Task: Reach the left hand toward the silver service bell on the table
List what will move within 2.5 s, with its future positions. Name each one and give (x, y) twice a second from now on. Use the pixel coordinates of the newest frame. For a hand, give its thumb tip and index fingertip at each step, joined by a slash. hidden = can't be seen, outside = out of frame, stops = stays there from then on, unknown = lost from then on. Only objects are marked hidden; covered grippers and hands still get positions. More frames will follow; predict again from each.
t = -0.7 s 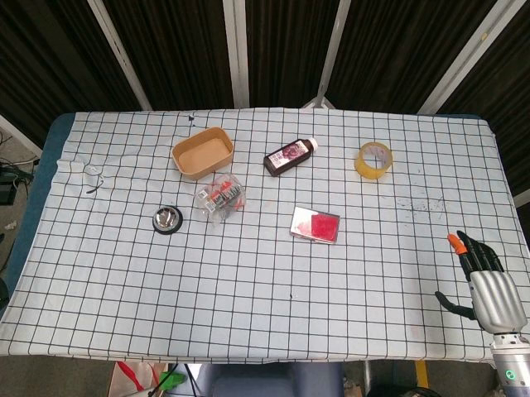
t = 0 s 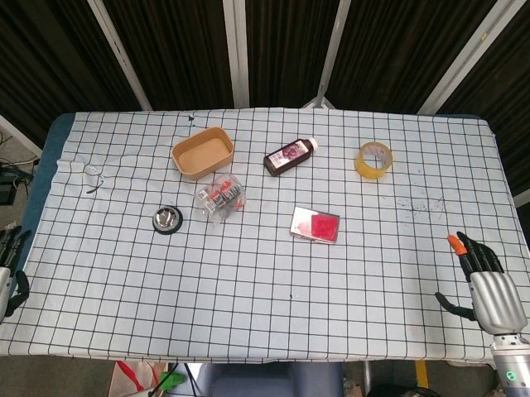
left robot hand: (19, 273)/(29, 232) (80, 248)/(92, 213) (142, 224)/(156, 196) (166, 231)/(181, 206) (168, 228)/(184, 201) (165, 220)/(181, 189)

